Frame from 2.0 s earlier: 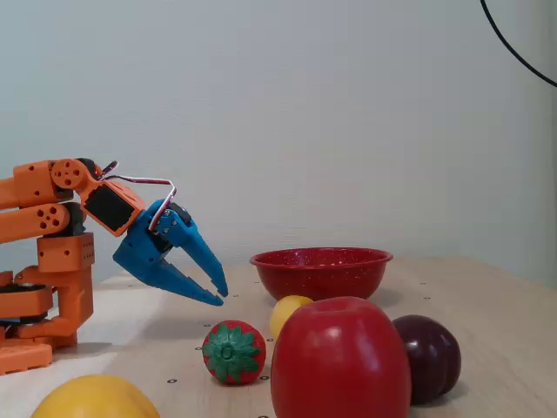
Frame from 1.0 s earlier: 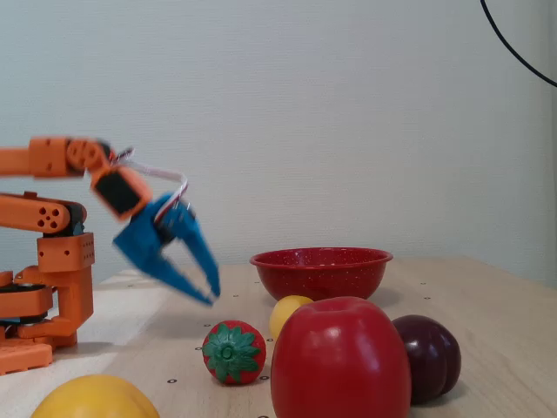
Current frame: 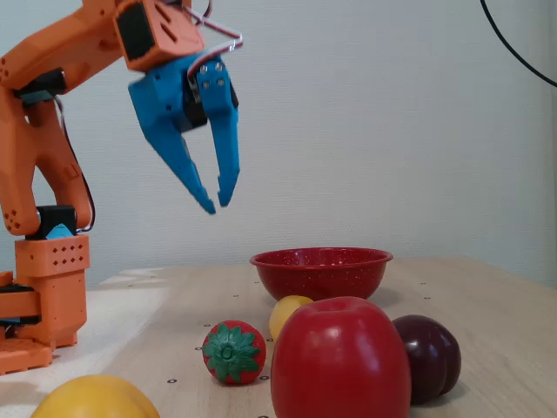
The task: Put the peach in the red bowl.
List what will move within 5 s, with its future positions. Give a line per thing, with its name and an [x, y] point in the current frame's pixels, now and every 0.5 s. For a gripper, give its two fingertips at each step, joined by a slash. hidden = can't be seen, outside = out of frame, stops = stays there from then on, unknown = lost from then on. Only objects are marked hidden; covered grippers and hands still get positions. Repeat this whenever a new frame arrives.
blue two-finger gripper: [213, 212]/[224, 206] [150, 230]/[269, 195] [10, 304]/[241, 172] [6, 351]/[241, 235] [2, 399]/[242, 299] [4, 416]/[250, 334] [10, 416]/[263, 348] [16, 416]/[276, 363] [20, 416]/[259, 381] [23, 416]/[235, 399] [26, 416]/[211, 416]

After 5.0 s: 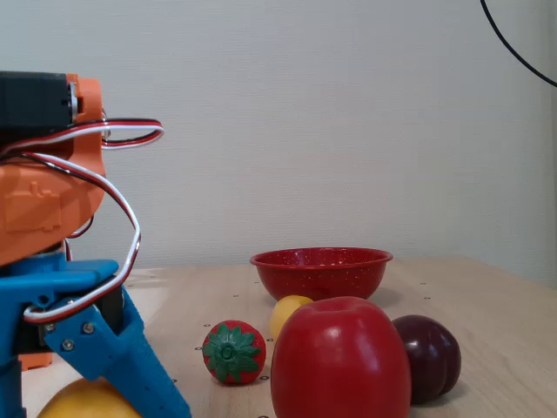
yellow-orange peach: [97, 416] [99, 416] [148, 307] [288, 130] [324, 104] [315, 165] [323, 217] [331, 268] [329, 269] stops
blue two-finger gripper: [26, 416]/[211, 416] [28, 416]/[212, 416] [80, 335]/[237, 320] [258, 177]/[351, 108] [309, 146]/[366, 82] [300, 187]/[343, 149] [306, 221]/[338, 194] [312, 254]/[333, 239] [292, 260]/[307, 247] [272, 266]/[281, 255] [252, 273]/[255, 263]

